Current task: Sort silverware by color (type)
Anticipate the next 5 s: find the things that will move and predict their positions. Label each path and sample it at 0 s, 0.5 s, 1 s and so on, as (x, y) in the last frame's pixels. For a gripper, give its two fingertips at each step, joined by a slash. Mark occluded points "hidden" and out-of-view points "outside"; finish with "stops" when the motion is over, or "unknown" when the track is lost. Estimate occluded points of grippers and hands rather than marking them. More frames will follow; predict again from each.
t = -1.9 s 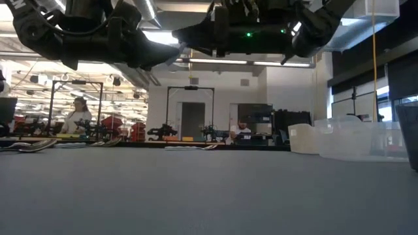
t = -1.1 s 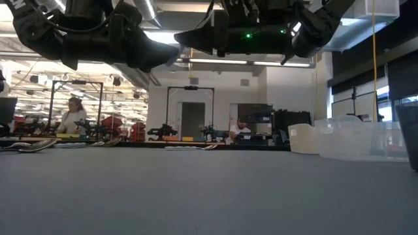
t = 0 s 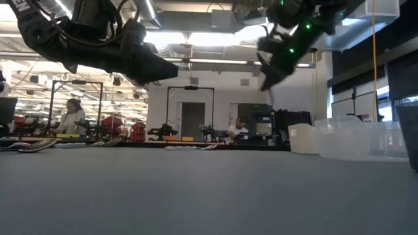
gray-handled utensil: (266, 78) (304, 103) hidden hidden hidden hidden hidden hidden hidden hidden hidden
white-handled fork: (191, 148) (191, 148) (191, 148) (191, 148) (191, 148) (191, 148) (191, 148) (191, 148) (191, 148) (192, 148) (190, 119)
robot's left gripper: (177, 73)/(177, 69) (177, 73)/(177, 69) (177, 73)/(177, 69) (177, 73)/(177, 69) (175, 76)/(177, 73) (171, 91)/(173, 90) (182, 123)/(186, 123) (183, 143)/(187, 143) (182, 150)/(185, 151) (184, 150)/(185, 150) (190, 124)/(191, 124)
robot's right gripper: (263, 90)/(263, 90) (307, 116)/(308, 116) (330, 131)/(330, 130) (329, 132)/(333, 129) (319, 122)/(326, 117) (264, 85)/(270, 86) (254, 60)/(257, 64) (255, 65)/(258, 69) (255, 65)/(258, 69) (255, 68)/(258, 71) (255, 69)/(258, 72)

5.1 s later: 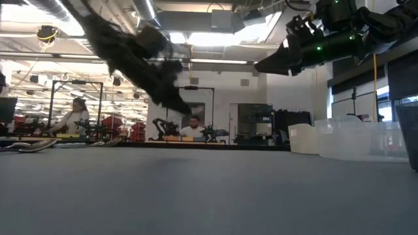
white-handled fork: (190, 112) (190, 57) (193, 52) (195, 47) (198, 41) (247, 49) (297, 57) (342, 78) (361, 119) (363, 149) (366, 153)
robot's left gripper: (190, 111)/(191, 111) (186, 60)/(186, 59) (187, 54)/(187, 53) (187, 52)/(187, 51) (184, 54)/(182, 51) (168, 83)/(168, 84) (168, 84)/(168, 85) (165, 89)/(165, 90) (165, 89)/(165, 90) (161, 89)/(162, 89) (96, 102)/(96, 101)
robot's right gripper: (255, 67)/(257, 71) (241, 60)/(241, 69) (193, 32)/(194, 43) (187, 36)/(187, 38) (192, 37)/(192, 37) (224, 61)/(224, 61) (275, 58)/(275, 58) (341, 82)/(341, 82) (358, 114)/(358, 114) (348, 106)/(351, 102) (246, 60)/(249, 64)

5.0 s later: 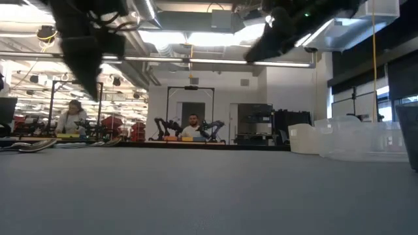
robot's left gripper: (96, 102)/(96, 101) (54, 113)/(51, 110) (40, 122)/(40, 125) (29, 129)/(27, 132) (21, 137)/(16, 144) (33, 128)/(30, 136) (25, 122)/(18, 131) (22, 132)/(14, 142) (19, 136)/(12, 147) (21, 139)/(17, 146) (21, 142)/(20, 145)
robot's right gripper: (246, 60)/(249, 64) (220, 48)/(221, 51) (220, 50)/(221, 55) (223, 57)/(223, 61) stops

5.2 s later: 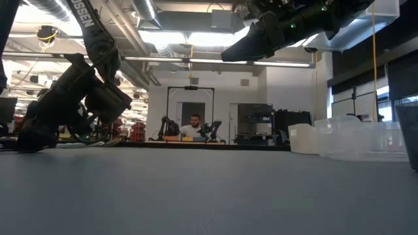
gray-handled metal spoon: (27, 146) (29, 146) (37, 142) (35, 144) (33, 146) stops
robot's left gripper: (21, 142)/(20, 145) (29, 137)/(27, 140) (48, 118)/(47, 120) (63, 108)/(63, 109) (64, 130)/(64, 134) (62, 138)/(62, 144) (54, 142)/(54, 146) (52, 140)/(52, 141) (86, 117)/(86, 121) (89, 127)/(93, 130) (84, 138)/(88, 142)

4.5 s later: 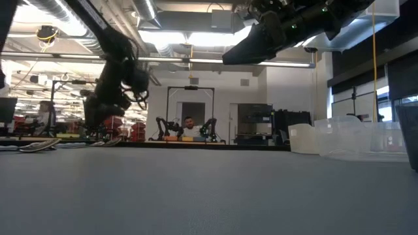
white-handled fork: (79, 145) (79, 145) (79, 145) (79, 145) (82, 145) (83, 145) (83, 145) (82, 145) (84, 137) (118, 106) (170, 74)
robot's left gripper: (89, 127)/(93, 130) (84, 138)/(88, 142) (81, 140)/(84, 145) (81, 142)/(81, 142) (87, 135)/(87, 136) (84, 138)/(88, 140) (82, 140)/(84, 142) (80, 142)/(82, 145) (80, 141)/(81, 142) (112, 105)/(112, 106) (182, 63)/(182, 63)

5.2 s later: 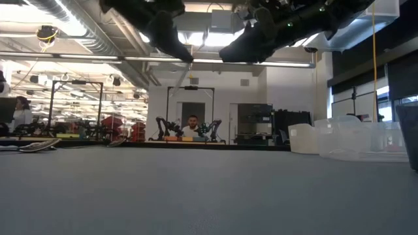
white-handled fork: (190, 65) (193, 53) (187, 56) (187, 56) (219, 43) (294, 67) (335, 92) (354, 114) (362, 140) (365, 152) (365, 152)
robot's left gripper: (191, 60)/(192, 60) (189, 57)/(189, 57) (187, 56)/(187, 56) (187, 56)/(187, 56) (175, 71)/(175, 70) (160, 98)/(158, 98) (159, 99)/(157, 99) (160, 98)/(158, 98) (164, 92)/(162, 92) (162, 96)/(159, 96) (118, 112)/(118, 111)
robot's right gripper: (220, 54)/(223, 60) (204, 43)/(206, 51) (184, 41)/(187, 49) (184, 43)/(184, 43) (203, 40)/(203, 40) (284, 61)/(284, 61) (320, 87)/(320, 87) (350, 115)/(350, 115) (351, 121)/(352, 120) (273, 85)/(277, 88) (241, 90)/(242, 95)

